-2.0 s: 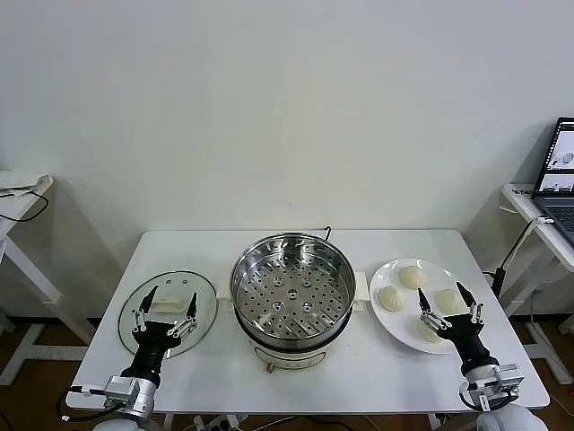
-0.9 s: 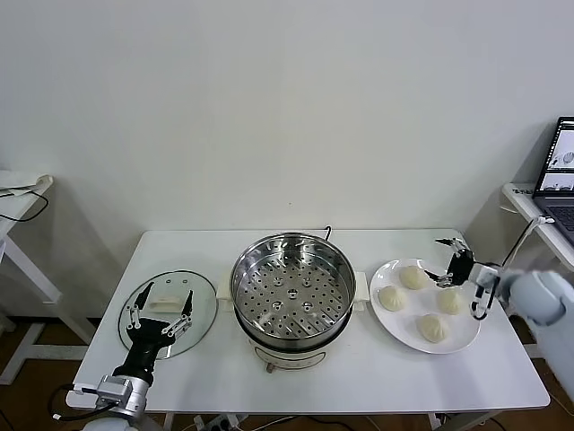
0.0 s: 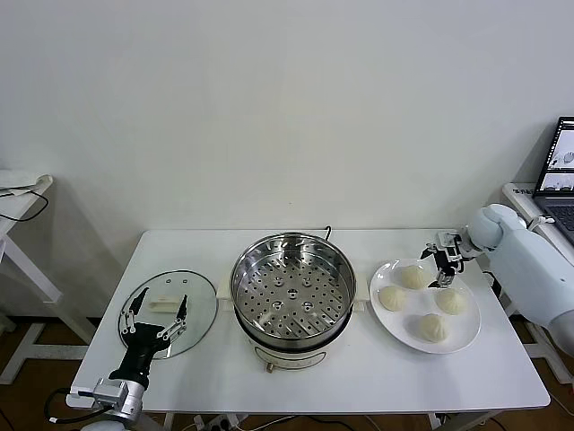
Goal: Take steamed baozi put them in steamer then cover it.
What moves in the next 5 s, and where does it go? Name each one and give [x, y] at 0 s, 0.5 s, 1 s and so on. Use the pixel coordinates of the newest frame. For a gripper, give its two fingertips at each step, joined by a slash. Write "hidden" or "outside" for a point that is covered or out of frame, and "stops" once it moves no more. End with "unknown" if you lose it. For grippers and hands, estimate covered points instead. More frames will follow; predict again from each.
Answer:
white baozi: [413, 277] [413, 277] [412, 277] [411, 277] [417, 247] [373, 223] [323, 241] [300, 256] [294, 262] stops
robot's left gripper: [145, 288]/[186, 295] [144, 289]/[185, 296] [144, 290]/[185, 297] [143, 290]/[184, 297] [146, 288]/[187, 296] [141, 290]/[182, 298] [134, 292]/[177, 300] [130, 293]/[172, 301] [130, 294]/[172, 301] [130, 295]/[172, 303] [139, 292]/[181, 301]
robot's right gripper: [424, 259]/[431, 287] [417, 263]/[425, 290] [416, 266]/[423, 288] [418, 263]/[425, 284] [409, 226]/[424, 247] [352, 217]/[379, 230] [306, 239]/[334, 244] [287, 255]/[314, 258] [285, 257]/[314, 262] [296, 240]/[329, 251] [374, 239]/[401, 265]

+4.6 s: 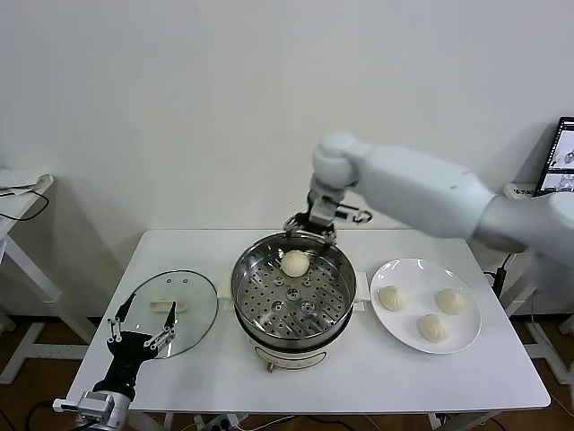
white baozi: [392, 297] [392, 297] [392, 297] [392, 297] [392, 297] [392, 296] [394, 288] [399, 270] [370, 251] [311, 259] [279, 276]
robot's left gripper: [132, 294]/[174, 302] [142, 292]/[184, 301] [151, 294]/[192, 304] [153, 295]/[193, 304] [154, 296]/[194, 305] [154, 296]/[194, 305] [153, 295]/[193, 305] [153, 294]/[194, 304] [150, 290]/[192, 300] [140, 292]/[182, 301] [137, 292]/[180, 301]
robot's right gripper: [308, 233]/[341, 247] [387, 246]/[411, 274] [414, 270]/[426, 300] [403, 278]/[410, 307] [394, 281]/[401, 309] [393, 286]/[398, 307] [404, 280]/[409, 302] [408, 255]/[414, 280] [363, 237]/[369, 264] [305, 247]/[312, 273] [274, 264]/[280, 289]

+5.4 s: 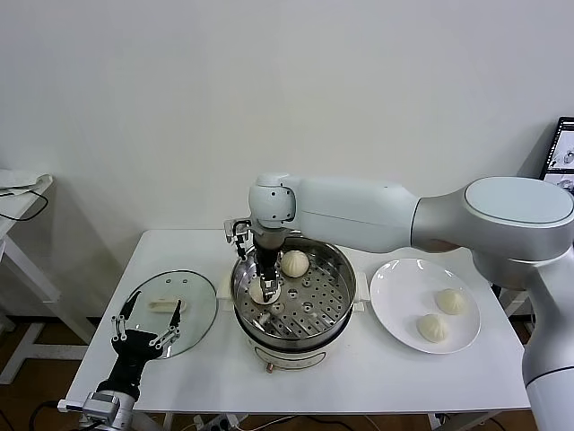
white baozi: [433, 327] [433, 327] [433, 327] [433, 327] [433, 327] [433, 327] [432, 327] [437, 303] [406, 257] [349, 251] [317, 276]
robot's left gripper: [137, 292]/[179, 301] [140, 293]/[182, 302] [145, 295]/[188, 305] [150, 295]/[192, 306] [152, 296]/[194, 307] [153, 297]/[195, 308] [154, 297]/[195, 307] [155, 294]/[197, 306] [153, 294]/[196, 306] [148, 293]/[192, 304] [144, 292]/[188, 303]
robot's right gripper: [265, 275]/[272, 301] [286, 259]/[296, 290] [374, 259]/[388, 291] [425, 290]/[441, 322] [437, 305]/[451, 337] [434, 313]/[447, 343] [436, 316]/[445, 339] [438, 289]/[449, 313] [399, 237]/[420, 259] [333, 241]/[362, 251] [297, 273]/[326, 275]

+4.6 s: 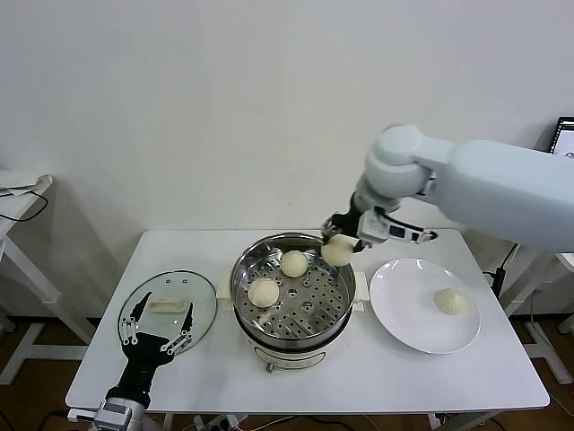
white baozi: [337, 251] [312, 282] [292, 309] [289, 319] stops
white baozi: [450, 301] [450, 301] [450, 301] [450, 301] [450, 301] [450, 301] [450, 301] [450, 301] [449, 301] [448, 295] [447, 285]
robot's right gripper: [324, 245]/[353, 252] [293, 280]/[322, 282] [281, 307]/[311, 306] [278, 315]/[312, 315] [299, 282]/[337, 292] [387, 255]/[413, 284] [445, 265]/[461, 295] [460, 280]/[471, 310] [454, 286]/[463, 315] stops

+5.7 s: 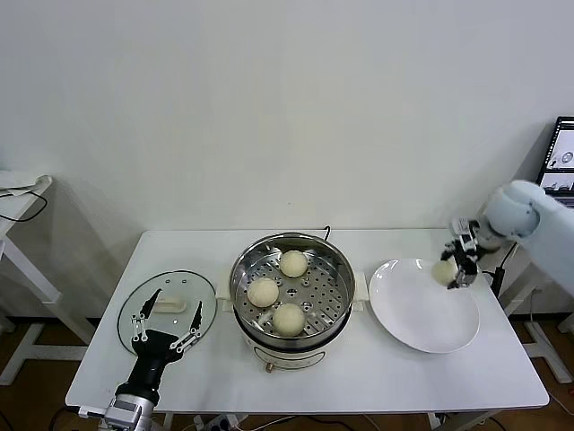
white baozi: [446, 272] [385, 259] [334, 259] [320, 276] [320, 287] stops
robot's left gripper: [157, 290]/[200, 302] [156, 285]/[200, 298] [147, 280]/[193, 292] [145, 281]/[190, 292] [143, 282]/[188, 293] [144, 284]/[189, 295] [141, 279]/[186, 289] [141, 271]/[185, 280] [140, 263]/[183, 270] [138, 269]/[181, 276] [142, 283]/[177, 300]
robot's right gripper: [444, 259]/[450, 286] [390, 238]/[396, 266] [333, 246]/[339, 275] [323, 265]/[331, 293] [323, 275]/[331, 301] [320, 267]/[328, 298] [339, 229]/[342, 262] [374, 178]/[355, 208] [433, 195]/[397, 207] [456, 264]/[416, 265] [458, 283]/[419, 279]

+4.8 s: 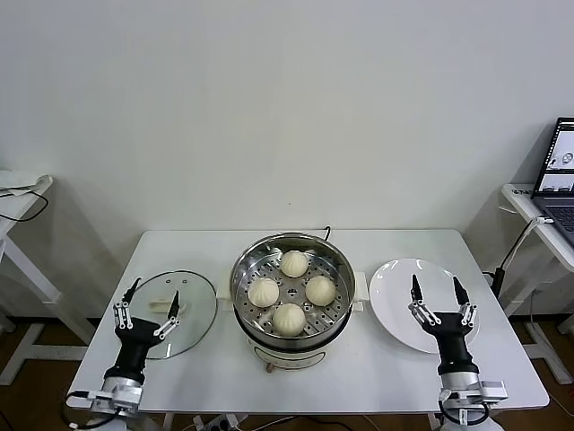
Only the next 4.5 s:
glass lid with white handle: [168, 314] [168, 314] [168, 314] [168, 314] [168, 314] [168, 311] [155, 303] [144, 289] [178, 276] [240, 274]
robot's left gripper: [137, 277]/[178, 290] [152, 293]/[174, 314] [159, 296]/[171, 317] [158, 285]/[168, 306] [159, 275]/[169, 295] [164, 280]/[168, 288] [157, 276]/[159, 279] [128, 258]/[130, 261] [165, 238]/[167, 241] [234, 234]/[235, 238]
robot's right gripper: [459, 279]/[420, 276] [457, 287]/[418, 283] [455, 290]/[416, 285] [453, 292]/[414, 288] [450, 293]/[411, 290] [446, 293]/[408, 290] [447, 291]/[409, 288] [452, 290]/[414, 287] [458, 290]/[420, 286] [464, 293]/[425, 288]

